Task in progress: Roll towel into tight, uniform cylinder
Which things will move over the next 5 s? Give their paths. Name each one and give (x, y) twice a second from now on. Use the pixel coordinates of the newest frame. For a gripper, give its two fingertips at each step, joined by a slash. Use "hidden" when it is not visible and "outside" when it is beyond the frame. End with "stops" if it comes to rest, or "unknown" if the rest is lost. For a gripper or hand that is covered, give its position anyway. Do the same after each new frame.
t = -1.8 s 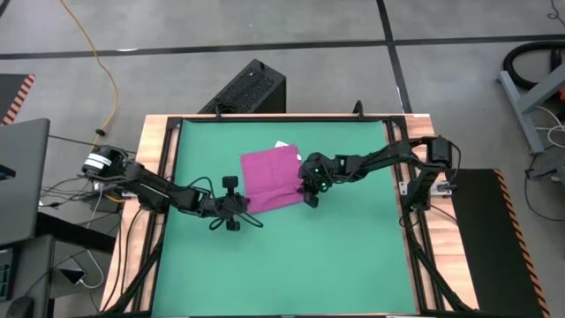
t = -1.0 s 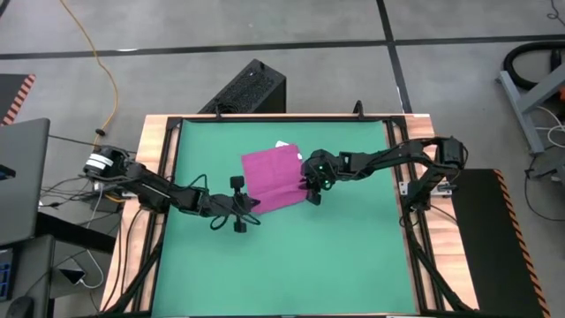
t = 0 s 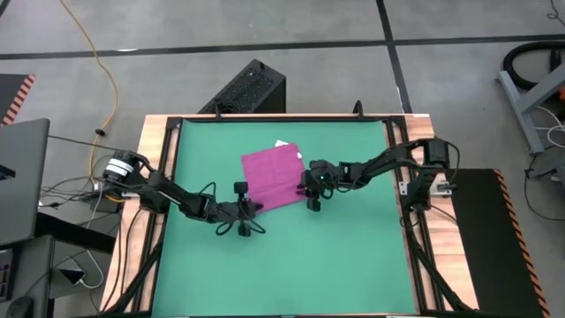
robot's left gripper: (265, 205)/(265, 205) (260, 202)/(260, 202) (254, 201)/(254, 201) (254, 202)/(254, 202) (254, 202)/(254, 202) (255, 200)/(255, 200) (255, 202)/(255, 202) (255, 203)/(255, 203) (255, 203)/(255, 203) (264, 202)/(264, 202) (266, 199)/(266, 199)
robot's right gripper: (296, 193)/(297, 187) (296, 201)/(297, 195) (291, 211)/(292, 205) (295, 225)/(294, 218) (297, 224)/(295, 208) (304, 216)/(303, 200) (311, 211)/(312, 198) (308, 210)/(309, 197) (308, 203)/(308, 199) (308, 202)/(308, 201) (308, 205)/(308, 204)

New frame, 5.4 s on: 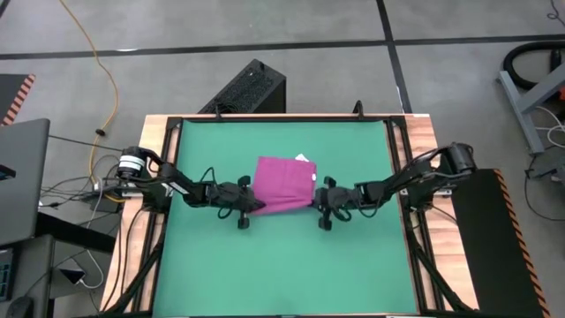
magenta towel: (283, 185) (278, 189) (277, 190) (280, 188) (280, 185) (280, 185) (281, 185) (282, 189) (283, 198) (286, 202) (289, 206)
robot's left gripper: (264, 207)/(264, 207) (266, 224)/(266, 224) (263, 198)/(263, 198) (265, 206)/(265, 206) (265, 209)/(265, 209) (265, 212)/(265, 212) (272, 193)/(272, 193) (284, 193)/(284, 193) (280, 210)/(280, 210) (279, 220)/(279, 220) (285, 216)/(285, 216)
robot's right gripper: (306, 205)/(306, 204) (307, 197)/(307, 197) (304, 194)/(304, 193) (305, 193)/(306, 192) (307, 184)/(308, 184) (306, 179)/(306, 178) (307, 186)/(307, 185) (306, 195)/(306, 195) (307, 203)/(308, 202) (308, 192)/(309, 192) (313, 207)/(314, 206)

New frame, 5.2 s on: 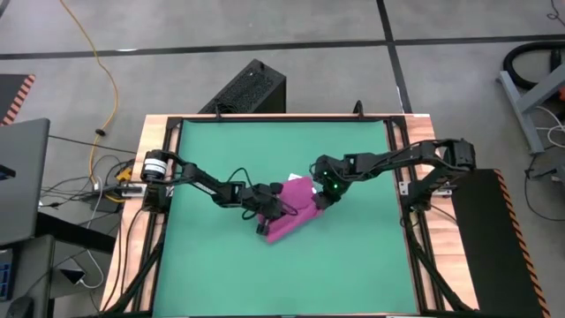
robot's left gripper: (286, 216)/(286, 216) (287, 215)/(287, 215) (283, 198)/(283, 198) (261, 218)/(261, 220) (265, 230)/(259, 239) (267, 225)/(264, 235) (263, 223)/(261, 228) (262, 229)/(262, 229) (267, 217)/(267, 217) (266, 207)/(266, 207) (266, 202)/(266, 202)
robot's right gripper: (316, 208)/(316, 208) (316, 213)/(316, 213) (314, 215)/(314, 215) (313, 216)/(313, 215) (313, 217)/(313, 217) (313, 220)/(314, 219) (313, 219)/(313, 219) (313, 220)/(313, 219) (314, 224)/(314, 224) (316, 221)/(317, 220) (314, 215)/(316, 213)

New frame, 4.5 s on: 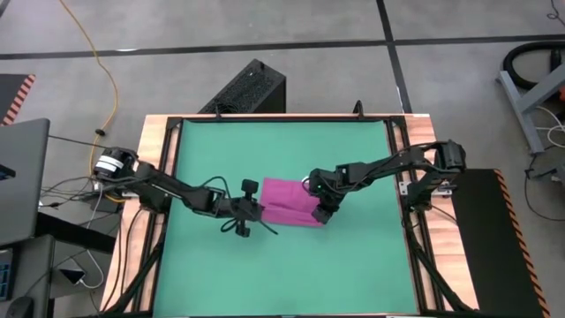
magenta towel: (292, 202) (290, 198) (288, 196) (287, 195) (286, 195) (286, 195) (284, 193) stops
robot's left gripper: (266, 207)/(266, 207) (266, 202)/(266, 202) (263, 202)/(263, 202) (264, 202)/(264, 202) (263, 200)/(263, 200) (263, 199)/(263, 199) (263, 197)/(263, 197) (262, 192)/(262, 192) (258, 193)/(258, 193) (255, 182)/(255, 188) (264, 197)/(264, 197)
robot's right gripper: (316, 221)/(317, 220) (314, 215)/(316, 213) (313, 213)/(315, 209) (313, 211)/(314, 207) (315, 211)/(318, 202) (304, 201)/(305, 193) (299, 207)/(299, 206) stops

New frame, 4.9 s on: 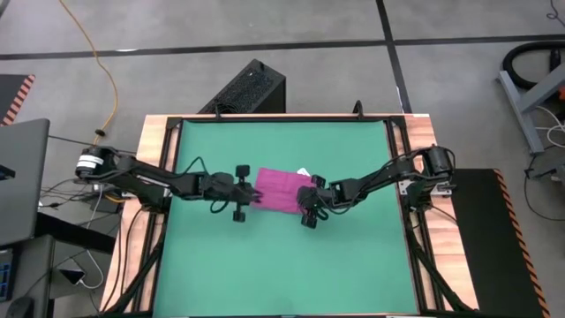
robot's left gripper: (264, 193)/(264, 194) (263, 194)/(263, 194) (263, 192)/(263, 192) (261, 194)/(261, 194) (261, 194)/(261, 194) (260, 194)/(260, 194) (262, 197)/(262, 197) (263, 191)/(263, 191) (256, 207)/(255, 211) (261, 196)/(257, 208) (259, 193)/(257, 202)
robot's right gripper: (302, 205)/(302, 204) (302, 205)/(302, 204) (301, 198)/(302, 197) (302, 218)/(302, 211) (303, 220)/(305, 206) (307, 210)/(309, 197) (311, 204)/(314, 196) (313, 203)/(314, 201) stops

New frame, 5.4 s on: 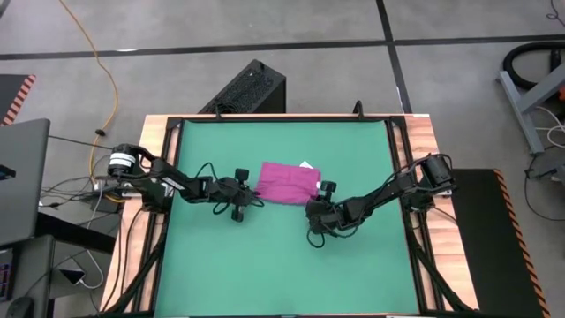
magenta towel: (288, 184) (287, 195) (287, 206) (285, 201) (285, 196) (285, 189) (284, 183) (281, 181) stops
robot's left gripper: (257, 195)/(257, 196) (260, 201)/(260, 201) (259, 207)/(259, 207) (260, 199)/(260, 199) (265, 196)/(265, 196) (266, 188)/(266, 188) (265, 186)/(265, 186) (262, 188)/(262, 188) (260, 188)/(260, 188) (257, 188)/(257, 190) (278, 194)/(278, 194)
robot's right gripper: (311, 206)/(311, 204) (308, 216)/(308, 214) (308, 229)/(308, 227) (310, 226)/(310, 224) (310, 215)/(311, 214) (314, 201)/(314, 200) (311, 188)/(311, 187) (304, 182)/(305, 181) stops

